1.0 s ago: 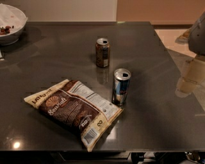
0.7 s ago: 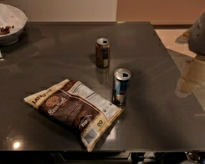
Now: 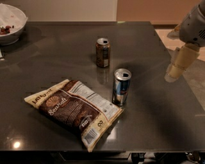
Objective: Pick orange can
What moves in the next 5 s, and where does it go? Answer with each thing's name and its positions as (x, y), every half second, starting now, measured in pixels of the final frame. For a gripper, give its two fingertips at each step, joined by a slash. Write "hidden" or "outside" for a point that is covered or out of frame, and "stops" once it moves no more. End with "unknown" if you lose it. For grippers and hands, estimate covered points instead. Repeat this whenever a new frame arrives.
orange can: (103, 53) (103, 53) (103, 53) (103, 53) (103, 53) (103, 53) (103, 53) (103, 53) (102, 53) (106, 48) (110, 36)
robot gripper: (169, 79)/(168, 36) (151, 68)/(154, 31) (136, 63)/(140, 30) (122, 62)/(128, 32) (108, 61)/(116, 33) (103, 60)/(113, 34) (100, 60)/(111, 35) (99, 57)/(106, 40) (100, 53)/(102, 45) (104, 48)/(106, 39) (110, 37)/(111, 27)

